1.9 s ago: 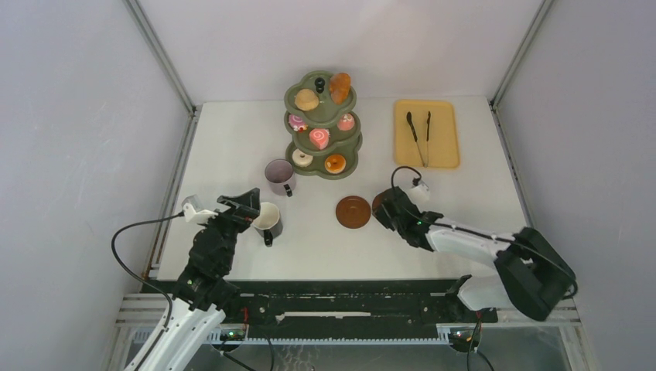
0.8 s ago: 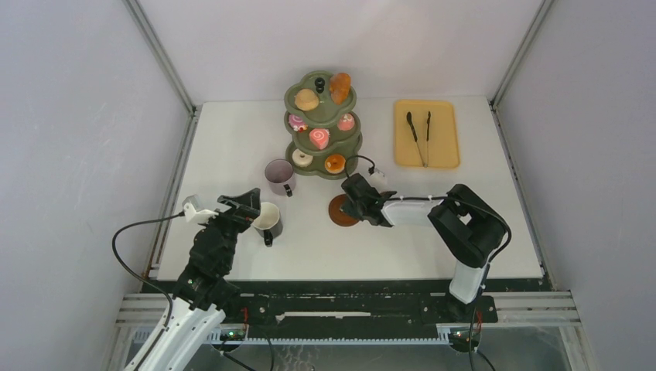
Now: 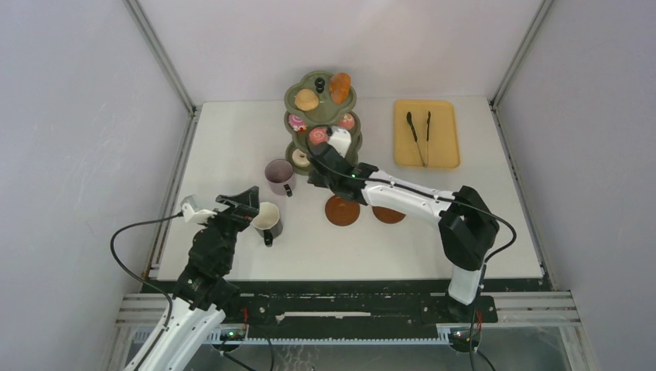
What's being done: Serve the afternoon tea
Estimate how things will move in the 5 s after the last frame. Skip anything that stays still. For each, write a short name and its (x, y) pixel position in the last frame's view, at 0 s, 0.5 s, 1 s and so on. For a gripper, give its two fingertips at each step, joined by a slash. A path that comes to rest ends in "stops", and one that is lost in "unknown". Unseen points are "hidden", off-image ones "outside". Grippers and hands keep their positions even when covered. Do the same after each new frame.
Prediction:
purple mug: (280, 177) (280, 177) (280, 177) (280, 177) (280, 177) (279, 175) (280, 175) (285, 178) (294, 184) hidden hidden
right gripper: (309, 177)/(317, 187) (284, 187)/(293, 195) (281, 192)/(292, 194) (282, 197)/(293, 196) (283, 194)/(291, 193) (282, 192)/(288, 191) (284, 192)/(290, 191) (290, 198)/(296, 197) (297, 203)/(303, 202) (313, 216)/(319, 215) (335, 225)/(341, 224)

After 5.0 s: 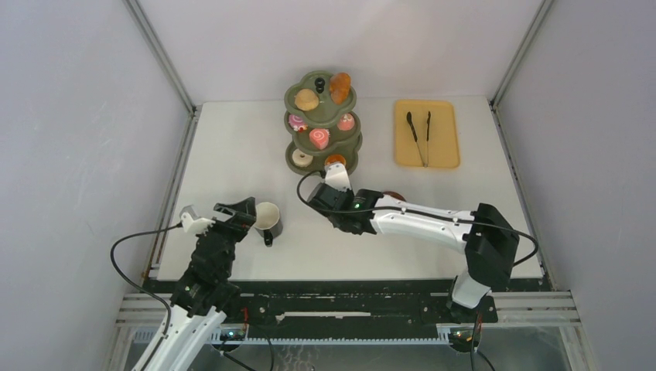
left gripper: (254, 198)/(256, 217) (252, 197)/(254, 217) (253, 198)/(255, 217) (253, 197)/(254, 217) (252, 196)/(254, 216) (252, 195)/(254, 215) (252, 195)/(254, 215) (253, 196)/(255, 216) (243, 195)/(245, 215) (215, 195)/(221, 217) (194, 196)/(201, 219)
right gripper: (336, 225)/(342, 224) (368, 219)/(374, 218) (387, 220)/(393, 219) (388, 219)/(395, 218) (390, 218)/(396, 217) (387, 220)/(398, 219) (384, 221)/(399, 221) (382, 220)/(398, 222) (330, 226)/(345, 228) (285, 239)/(301, 241) (255, 249)/(271, 251)

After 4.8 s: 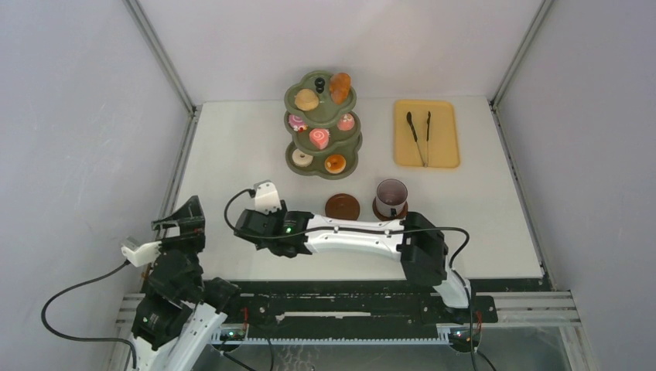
left gripper: (197, 196)/(204, 218) (188, 198)/(195, 220) (191, 198)/(197, 220) (191, 197)/(198, 220) (197, 196)/(202, 219) (209, 193)/(212, 216) (216, 189)/(219, 213) stops
right gripper: (256, 247)/(273, 249) (251, 253)/(269, 254) (257, 248)/(275, 248) (264, 243)/(273, 243) (280, 240)/(287, 240) (314, 228)/(321, 228) (329, 223)/(337, 223) (336, 222)/(343, 222) (337, 221)/(344, 221) (335, 222)/(346, 222) (332, 224)/(348, 224)

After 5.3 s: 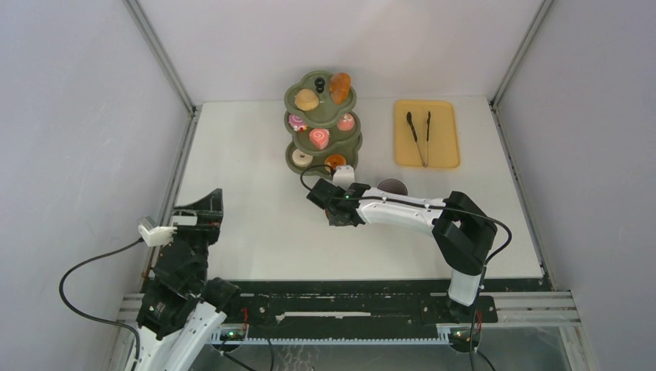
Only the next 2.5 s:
left gripper: (221, 189)/(223, 212) (222, 189)/(224, 213) (226, 189)/(225, 213) (237, 185)/(235, 207) (251, 177)/(248, 199) (285, 142)/(277, 167)
right gripper: (329, 224)/(350, 224) (327, 225)/(350, 225) (325, 228)/(348, 228) (324, 228)/(347, 229) (324, 227)/(346, 231) (361, 198)/(382, 207)

